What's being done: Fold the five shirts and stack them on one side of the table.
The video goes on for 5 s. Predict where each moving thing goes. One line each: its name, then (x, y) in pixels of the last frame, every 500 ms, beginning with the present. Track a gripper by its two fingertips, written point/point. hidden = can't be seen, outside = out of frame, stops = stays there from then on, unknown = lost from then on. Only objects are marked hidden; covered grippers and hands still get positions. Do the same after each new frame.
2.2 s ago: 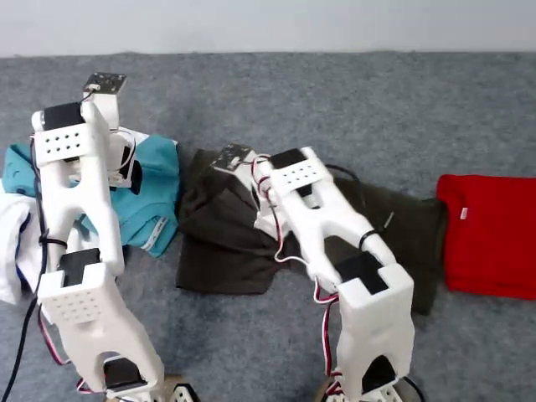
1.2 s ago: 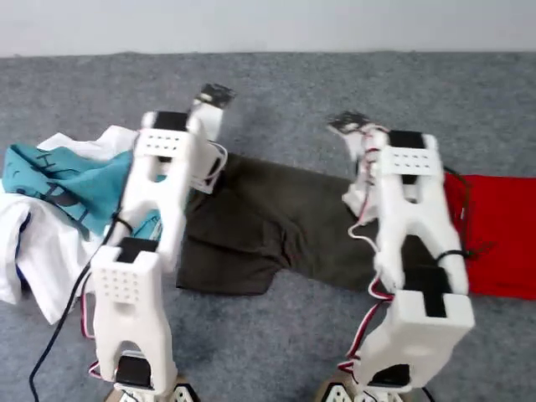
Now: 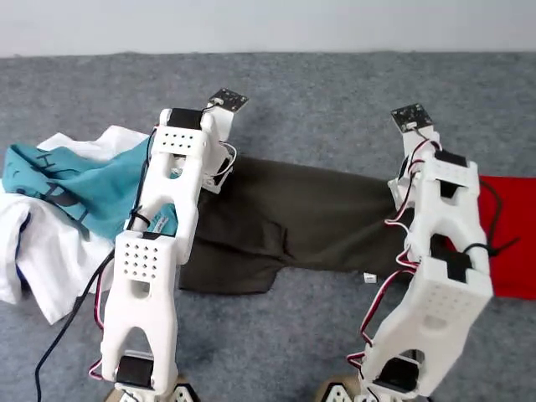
left gripper: (209, 189)/(199, 186) (209, 183)/(197, 180) (202, 224)/(189, 217) (194, 265)/(181, 254) (191, 294)/(175, 282) (187, 292)/(176, 285) (187, 265)/(182, 261) (195, 239)/(190, 236) (204, 222)/(198, 219) (211, 209)/(205, 207) (211, 208)/(205, 206)
right gripper: (399, 204)/(409, 203) (410, 209)/(419, 209) (389, 223)/(398, 221) (368, 237)/(378, 234) (355, 245)/(365, 242) (355, 245)/(365, 242) (355, 245)/(365, 242) (353, 249)/(363, 245) (351, 254)/(360, 250) (346, 259)/(355, 255) (337, 262)/(347, 257)

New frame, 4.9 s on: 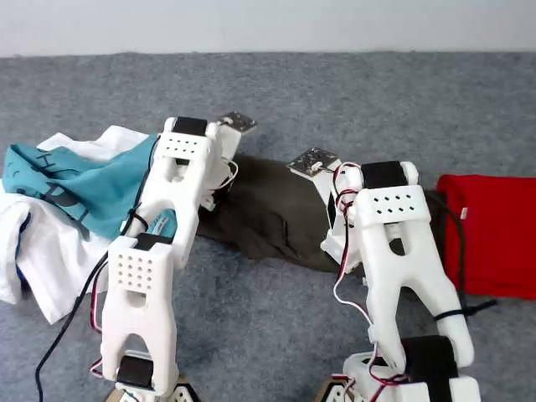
left gripper: (211, 212)/(205, 209) (213, 193)/(206, 190) (218, 194)/(204, 191) (181, 178)/(165, 177) (156, 182)/(139, 180) (156, 182)/(139, 180) (156, 182)/(139, 180) (169, 192)/(152, 189) (191, 208)/(175, 204) (223, 227)/(203, 220) (222, 232)/(203, 222)
right gripper: (338, 261)/(347, 257) (337, 263)/(346, 259) (332, 265)/(342, 260) (296, 286)/(304, 281) (243, 296)/(248, 290) (240, 242)/(246, 236) (265, 228)/(272, 224) (298, 221)/(307, 218) (337, 218)/(348, 216) (392, 268)/(407, 262) (413, 275)/(427, 255)

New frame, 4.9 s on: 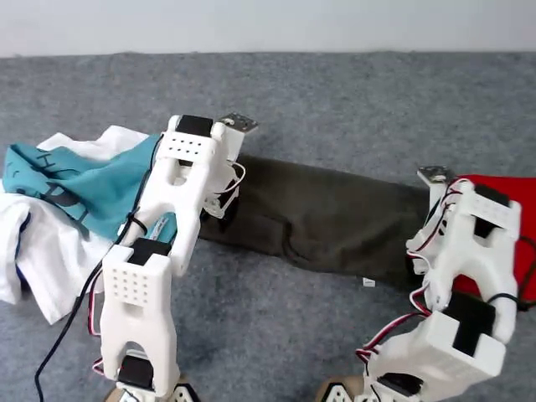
dark olive shirt: (315, 219) (315, 219) (315, 219) (312, 218) (312, 218) (329, 217) (347, 216) (347, 217) (324, 215) (301, 214) (295, 213)
left gripper: (222, 232)/(203, 222) (222, 232)/(203, 222) (222, 235)/(203, 224) (222, 235)/(204, 224) (222, 235)/(204, 224) (222, 235)/(204, 224) (222, 235)/(204, 224) (211, 232)/(192, 223) (185, 225)/(164, 218) (158, 218)/(136, 214) (152, 216)/(131, 213)
right gripper: (410, 276)/(425, 256) (422, 271)/(435, 250) (421, 265)/(430, 254) (408, 257)/(414, 252) (402, 248)/(408, 245) (439, 244)/(444, 240) (476, 240)/(481, 236) (455, 238)/(460, 235) (365, 229)/(370, 225) (275, 219)/(281, 215) (266, 212)/(272, 208)

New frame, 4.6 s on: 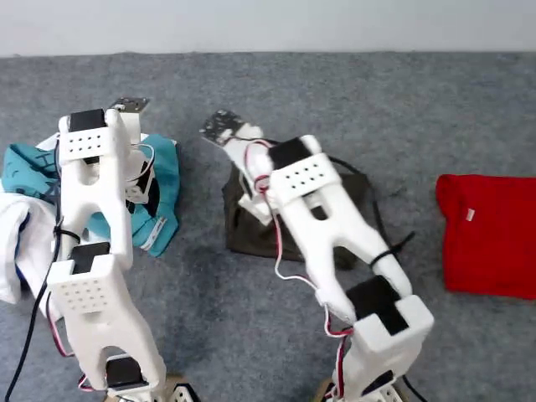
dark olive shirt: (296, 214) (295, 213) (293, 212) (291, 212) (291, 212) (289, 211) stops
left gripper: (152, 216)/(131, 213) (152, 216)/(131, 213) (152, 216)/(131, 213) (152, 216)/(131, 213) (152, 216)/(131, 213) (152, 216)/(131, 213) (152, 218)/(131, 214) (152, 221)/(130, 216) (150, 221)/(129, 217) (151, 222)/(130, 218) (154, 227)/(132, 224)
right gripper: (257, 217)/(263, 213) (268, 211)/(274, 207) (279, 206)/(285, 201) (290, 200)/(296, 195) (279, 197)/(286, 191) (256, 187)/(263, 182) (246, 203)/(253, 198) (223, 230)/(230, 224) (238, 214)/(247, 208) (309, 172)/(321, 168) (297, 169)/(310, 165)

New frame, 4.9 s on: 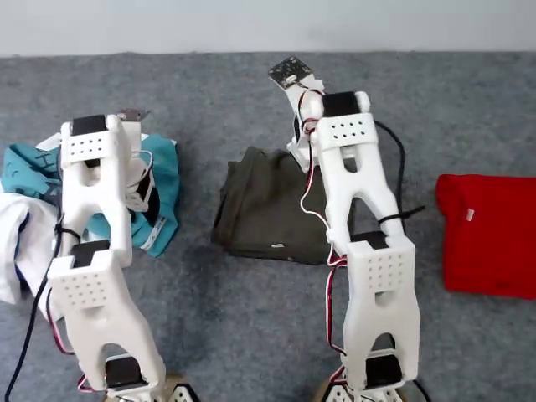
dark olive shirt: (286, 208) (286, 208) (286, 208) (286, 208) (286, 208) (287, 208) (287, 209) (288, 210) (288, 210) (286, 210) (275, 206)
left gripper: (153, 226)/(131, 222) (155, 233)/(134, 230) (157, 240)/(137, 238) stops
right gripper: (304, 169)/(317, 165) (271, 170)/(283, 164) (239, 171)/(250, 162) (236, 165)/(248, 157) (237, 166)/(248, 158) (249, 169)/(255, 164) (286, 169)/(292, 165) (306, 172)/(312, 169) (270, 179)/(276, 176) (261, 175)/(267, 172) (240, 167)/(246, 163)

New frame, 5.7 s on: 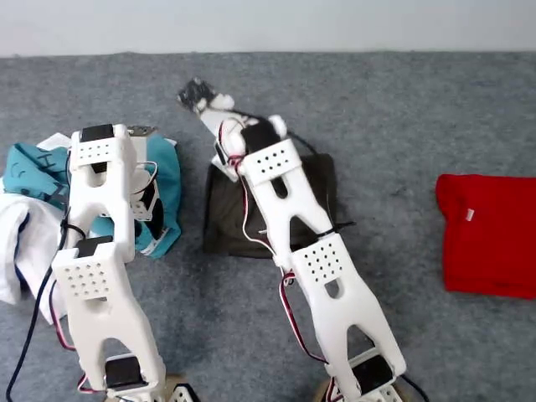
dark olive shirt: (271, 205) (272, 206) (272, 206) (273, 206) (283, 213) (332, 242) (340, 249) (342, 249) stops
left gripper: (157, 240)/(137, 238) (157, 240)/(137, 238) (157, 241)/(137, 239) (157, 246)/(137, 245) (157, 246)/(137, 245) (157, 246)/(137, 245) (210, 233)/(189, 226) (255, 243)/(233, 232) (291, 251)/(270, 238) (295, 254)/(274, 241) (298, 257)/(277, 244)
right gripper: (229, 173)/(238, 166) (262, 160)/(275, 153) (297, 185)/(314, 180) (308, 209)/(324, 205) (329, 216)/(338, 213) (389, 246)/(397, 245) (396, 255)/(405, 255) (403, 251)/(415, 251) (409, 247)/(424, 249) stops

